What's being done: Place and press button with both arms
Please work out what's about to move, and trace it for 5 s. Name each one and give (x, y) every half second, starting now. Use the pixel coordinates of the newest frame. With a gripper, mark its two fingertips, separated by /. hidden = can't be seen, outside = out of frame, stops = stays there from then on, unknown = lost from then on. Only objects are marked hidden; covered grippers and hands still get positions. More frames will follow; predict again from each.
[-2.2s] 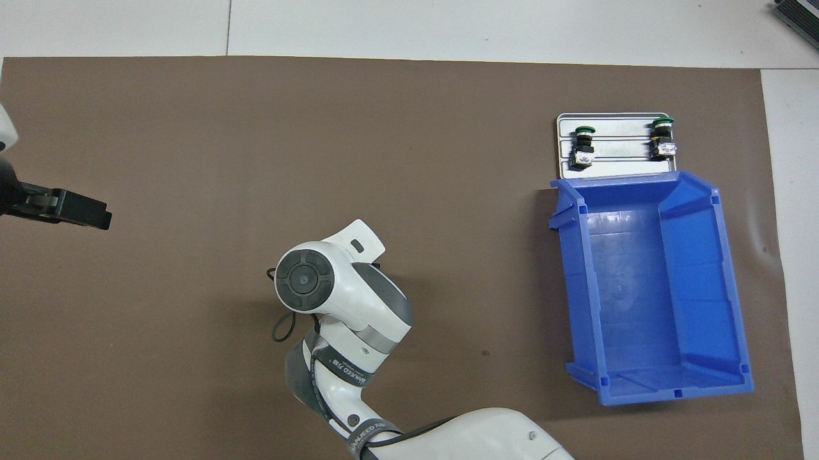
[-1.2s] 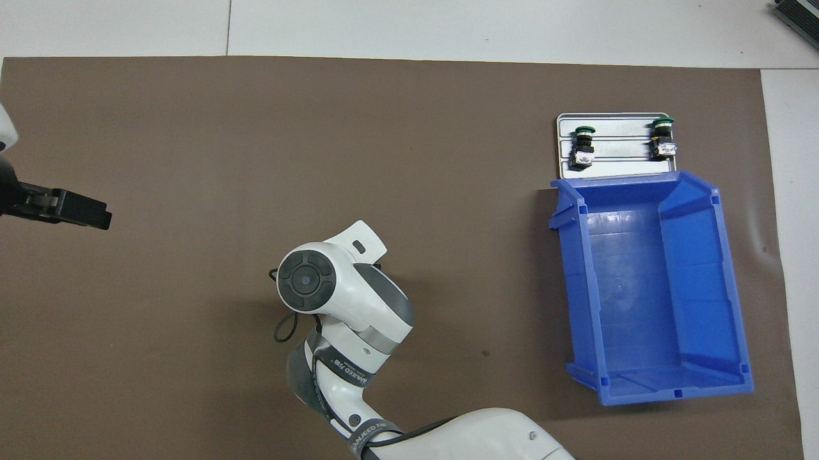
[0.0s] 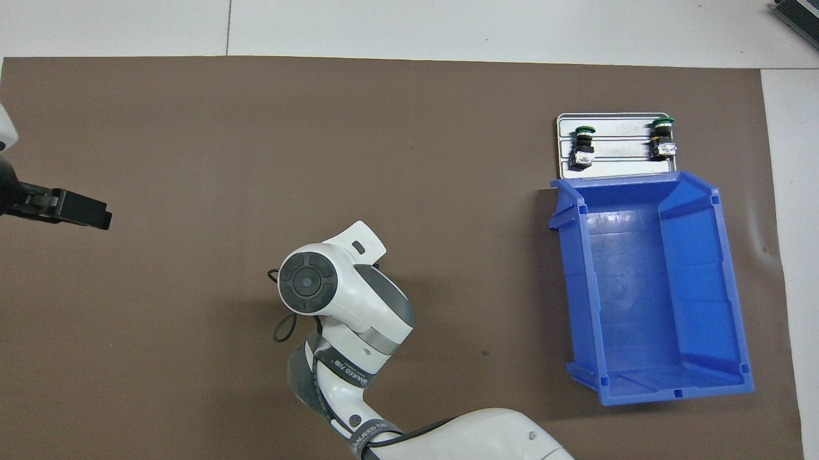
green push button: hidden hidden hidden hidden hidden (640, 199) (629, 212) (619, 223) (619, 221) (614, 226) (613, 227)
robot's right gripper: (356, 266)/(340, 265) (366, 247)/(349, 245) (458, 186)/(439, 183) (583, 149)/(562, 146) (655, 186)/(635, 183) (636, 221)/(618, 218) (623, 231)/(606, 228) (620, 235)/(603, 233) (626, 238)/(597, 233) (629, 240)/(589, 231) (646, 248)/(602, 238)

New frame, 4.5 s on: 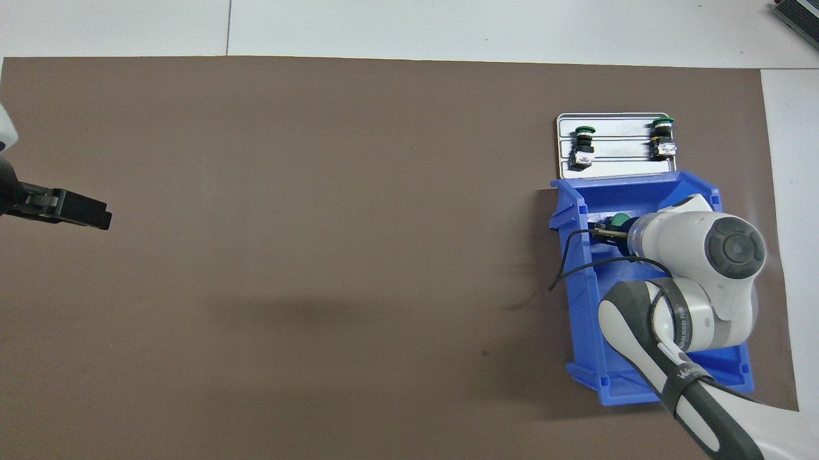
robot's right gripper: (629, 240)/(588, 231) (644, 247)/(601, 238) (693, 251)/(640, 242) (742, 231)/(679, 223) (760, 202)/(695, 197) (757, 203)/(691, 199) (755, 192)/(689, 187) stops

